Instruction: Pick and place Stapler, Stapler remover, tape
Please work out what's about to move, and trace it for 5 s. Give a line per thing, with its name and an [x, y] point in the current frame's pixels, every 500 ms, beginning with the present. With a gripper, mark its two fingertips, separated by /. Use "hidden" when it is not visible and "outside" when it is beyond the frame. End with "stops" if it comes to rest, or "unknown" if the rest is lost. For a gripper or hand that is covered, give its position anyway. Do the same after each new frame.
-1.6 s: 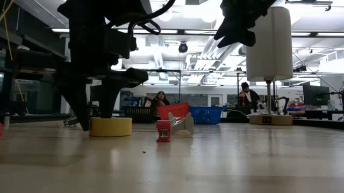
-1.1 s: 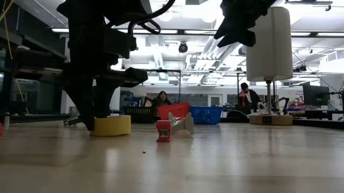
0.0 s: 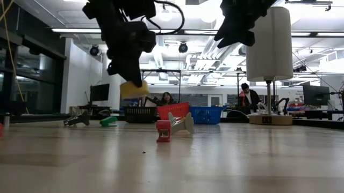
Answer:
yellow tape roll: [134, 90] [139, 88] [142, 86] [141, 86] [142, 96] [141, 103] hidden hidden hidden hidden hidden
robot's left gripper: [139, 88]/[139, 87] [153, 85]/[155, 84] [151, 82]/[152, 82] [149, 85]/[150, 84] [148, 96]/[150, 96] [147, 107]/[149, 106] [144, 107]/[145, 107] [141, 107]/[147, 107] [142, 100]/[148, 99] [138, 81]/[143, 80] [129, 72]/[134, 71]
robot's right gripper: [215, 41]/[218, 47] [215, 46]/[218, 51] [216, 48]/[219, 52] [216, 48]/[219, 53] [217, 49]/[221, 54] [219, 51]/[223, 55] [220, 52]/[224, 56] [220, 52]/[224, 56] [220, 51]/[224, 56] stops

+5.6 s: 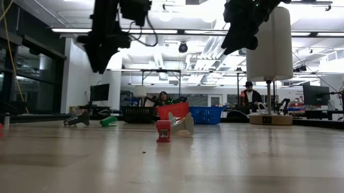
black staple remover: [77, 120] [77, 120] [77, 120] [78, 120] [79, 119] [80, 119] [99, 104] [137, 74] hidden hidden hidden
robot's left gripper: [95, 73]/[100, 74] [69, 93]/[77, 95] [62, 114]/[78, 117] [74, 120]/[90, 122] [76, 121]/[91, 122] [80, 121]/[86, 122] [101, 111]/[106, 111] [146, 66]/[150, 64] [177, 18]/[180, 14] outside outside
robot's right gripper: [222, 48]/[224, 54] [222, 48]/[224, 54] [222, 48]/[224, 54] [222, 49]/[224, 54] [222, 49]/[224, 54] [222, 49]/[224, 54] [219, 47]/[221, 52] [212, 39]/[214, 44] [201, 18]/[201, 25] outside/[194, 9] outside/[188, 3]

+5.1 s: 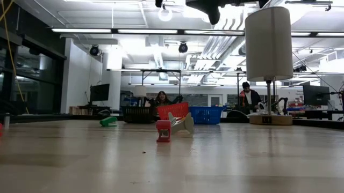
black staple remover: hidden hidden hidden hidden [188, 5] [194, 22] [194, 53] [197, 83] [206, 96] [208, 104] hidden
robot's left gripper: outside outside outside outside outside [164, 6]/[168, 0] [153, 12]/[156, 8] [135, 17]/[137, 14] [115, 19]/[117, 14] [112, 21]/[112, 17] [112, 20]/[112, 15]
robot's right gripper: outside/[186, 3] outside outside outside outside/[183, 2] [189, 28]/[191, 31] [190, 54]/[193, 56] [193, 90]/[196, 92] [204, 100]/[208, 102] [205, 105]/[209, 107] [203, 107]/[209, 110]

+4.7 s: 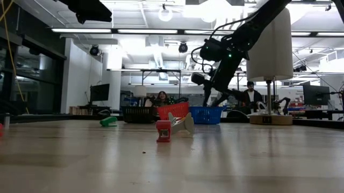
robot's left gripper: [112, 21]/[112, 16] [112, 20]/[112, 15] [112, 19]/[111, 14] [111, 19]/[111, 14] [109, 23]/[109, 18] [109, 24]/[109, 17] [108, 25]/[110, 19] [107, 26]/[109, 19] [102, 33]/[103, 27] stops
robot's right gripper: [204, 107]/[210, 109] [201, 106]/[208, 109] [196, 95]/[203, 99] [188, 81]/[194, 86] [180, 64]/[182, 70] [183, 48]/[175, 56] [188, 66]/[174, 66] [171, 91]/[155, 88] [186, 125]/[167, 121] [195, 128]/[177, 125] [193, 127]/[185, 125]

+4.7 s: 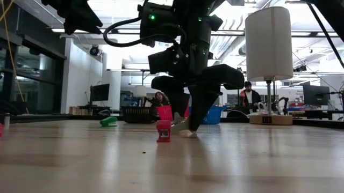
beige staple remover: [182, 124] [182, 124] [188, 109] [196, 92] [201, 79] [202, 81] [205, 95] [208, 108] hidden hidden hidden
robot's left gripper: [101, 33]/[102, 27] [101, 33]/[102, 27] [101, 32]/[102, 26] [101, 31]/[101, 23] [101, 28]/[100, 20] [101, 28]/[100, 20] [101, 30]/[101, 22] stops
robot's right gripper: [194, 128]/[180, 125] [193, 127]/[188, 126] [205, 125]/[204, 126] [202, 93]/[205, 96] [205, 76]/[209, 77] [202, 82]/[207, 83] [200, 96]/[205, 97] [205, 107]/[210, 109] [204, 107]/[210, 109] [204, 107]/[210, 109] [199, 105]/[211, 108]

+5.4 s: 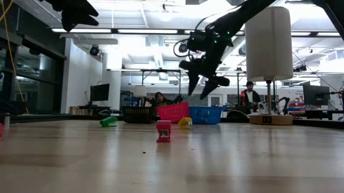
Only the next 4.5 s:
yellow stapler: [185, 123] [185, 123] [185, 123] [185, 123] [185, 123] [185, 123] [175, 124] [163, 124] stops
robot's left gripper: [99, 25]/[98, 17] [95, 20]/[94, 11] [95, 19]/[94, 10] [92, 20]/[90, 11] [91, 19]/[89, 10] [91, 19]/[89, 10] [91, 19]/[89, 10] [91, 19]/[89, 10] [90, 17]/[87, 7] [88, 14]/[84, 3]
robot's right gripper: [190, 95]/[201, 99] [181, 85]/[193, 90] [181, 91]/[196, 95] [178, 104]/[195, 110] [174, 105]/[190, 110] [176, 112]/[190, 113] [176, 118]/[189, 118] [178, 125]/[191, 125] [159, 116]/[173, 124] [144, 99]/[160, 112]

